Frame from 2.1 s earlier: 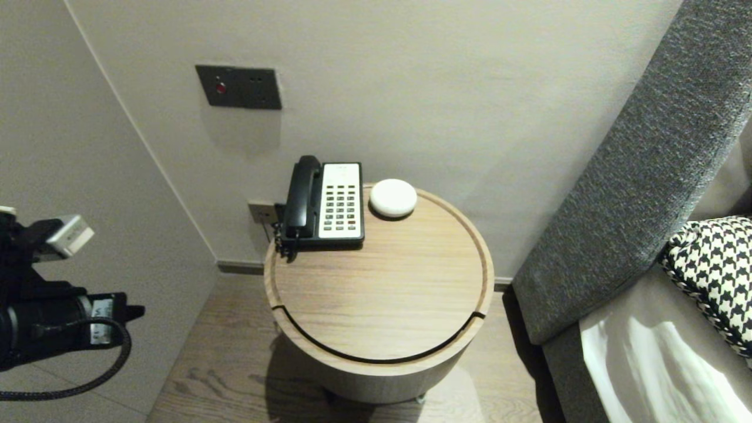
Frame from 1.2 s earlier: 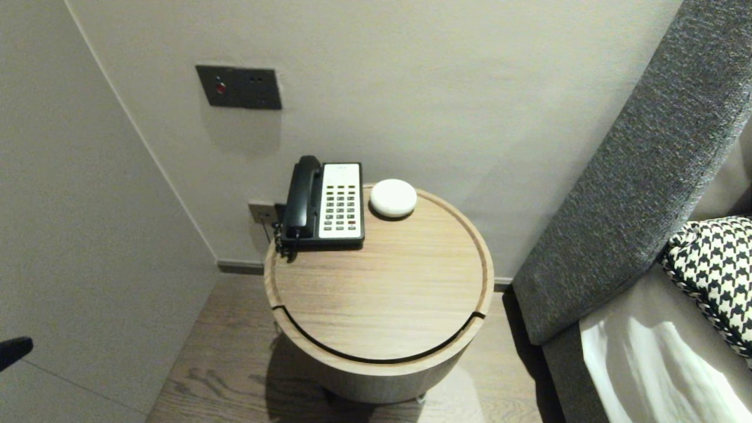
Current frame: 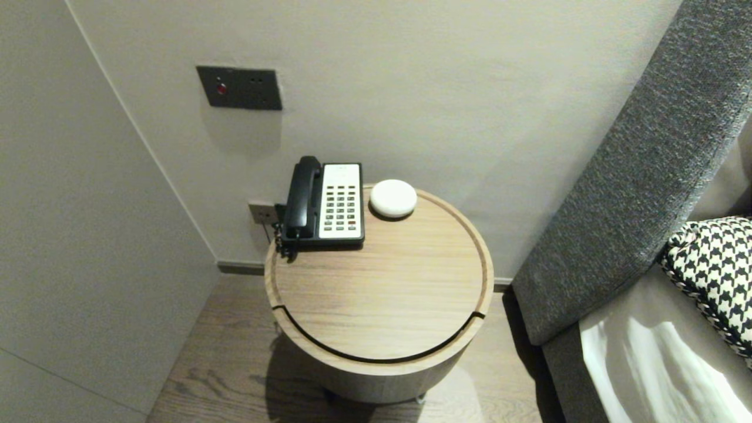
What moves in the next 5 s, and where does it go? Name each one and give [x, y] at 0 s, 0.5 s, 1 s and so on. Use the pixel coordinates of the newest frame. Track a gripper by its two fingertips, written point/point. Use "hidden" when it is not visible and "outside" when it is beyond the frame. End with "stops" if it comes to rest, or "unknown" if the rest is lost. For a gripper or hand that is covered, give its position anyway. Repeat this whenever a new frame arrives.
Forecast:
robot's right gripper: outside outside outside outside outside outside outside outside outside outside [701, 233]/[704, 234]

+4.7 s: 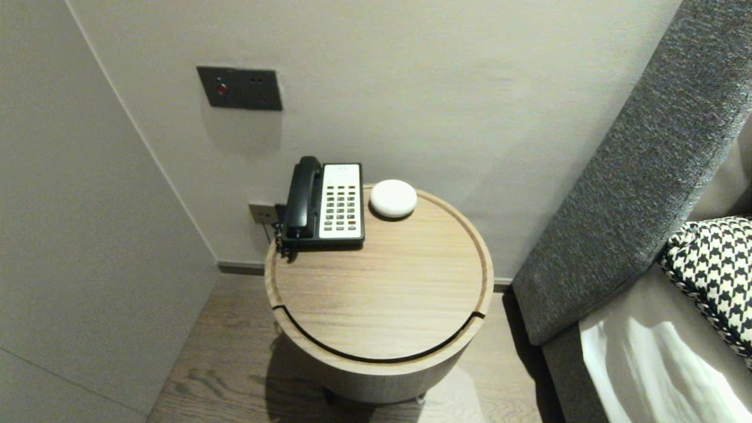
wooden nightstand drawer: [378, 343] [378, 343] [378, 343] [378, 343] [378, 343] [377, 350] [375, 373] [375, 392] [376, 402] stops
white round speaker: hidden hidden hidden hidden hidden hidden [349, 381] [347, 409] hidden hidden hidden
robot's right gripper: outside [616, 229]/[618, 230] [500, 297]/[502, 297] [481, 317]/[483, 317] [464, 314]/[466, 315] [462, 337]/[464, 337] [465, 368]/[466, 367] [472, 416]/[473, 415] outside outside outside

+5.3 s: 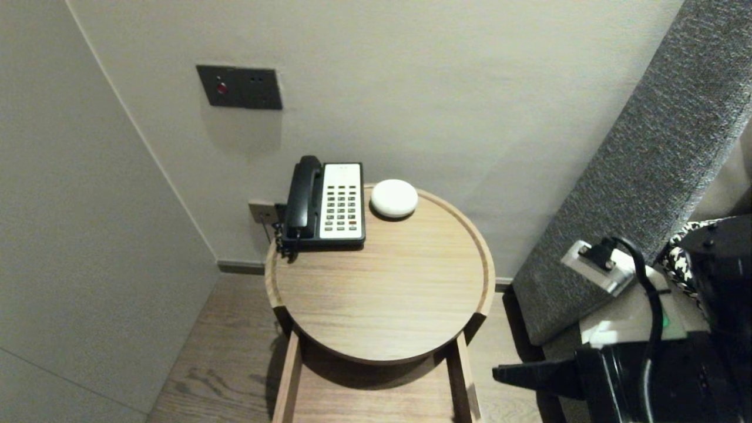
robot's right gripper: [494, 369]/[495, 369] [453, 335]/[454, 335] [395, 377]/[397, 376] [363, 408]/[392, 391] [345, 413]/[395, 382] outside/[389, 386] outside/[388, 400] outside/[384, 412] stops

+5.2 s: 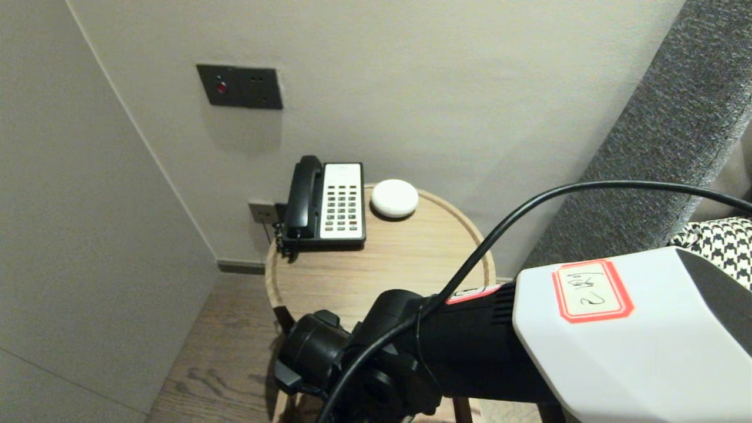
white round speaker: hidden hidden hidden hidden hidden hidden hidden hidden [421, 337] [405, 312] [400, 307]
robot's right gripper: outside/[388, 415] outside/[386, 422] outside outside outside outside/[393, 420] outside/[429, 407] [398, 389]/[449, 362] [394, 330]/[444, 307] [377, 315]/[420, 290] [374, 315]/[414, 286]

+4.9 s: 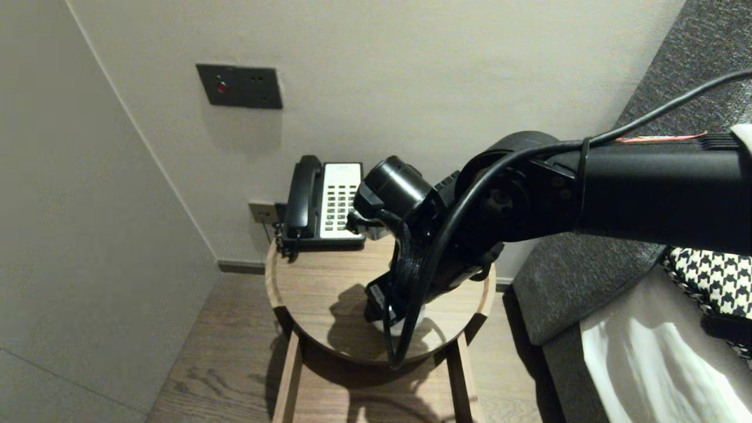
white round speaker: [397, 310] [414, 294] [444, 268] [457, 265] [462, 267] [451, 277] [453, 280] stops
robot's right gripper: [373, 314]/[413, 285] [391, 296]/[433, 272] [421, 261]/[468, 263] [435, 252]/[479, 268] [441, 253]/[485, 272] [427, 264]/[471, 284] [431, 267]/[476, 284] [435, 275]/[483, 285] [433, 276]/[480, 286] [427, 277]/[482, 287] [426, 253]/[485, 266]

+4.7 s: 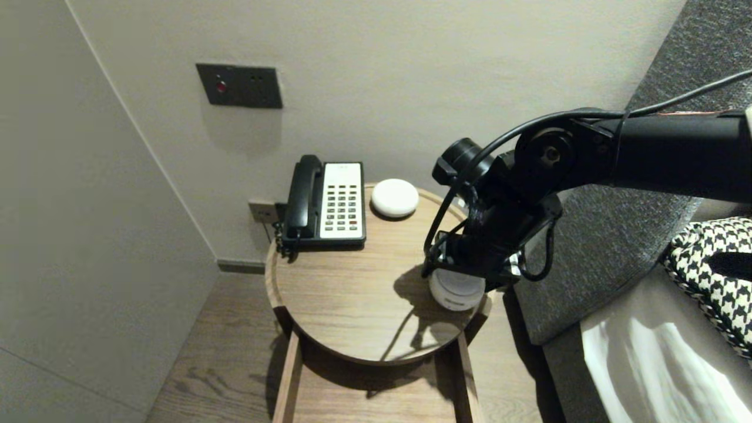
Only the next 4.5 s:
robot's right gripper: [426, 274]/[483, 285] [431, 242]/[493, 256] [503, 196]/[557, 207] [585, 232]/[588, 233] [578, 347]/[580, 347] outside outside outside outside outside

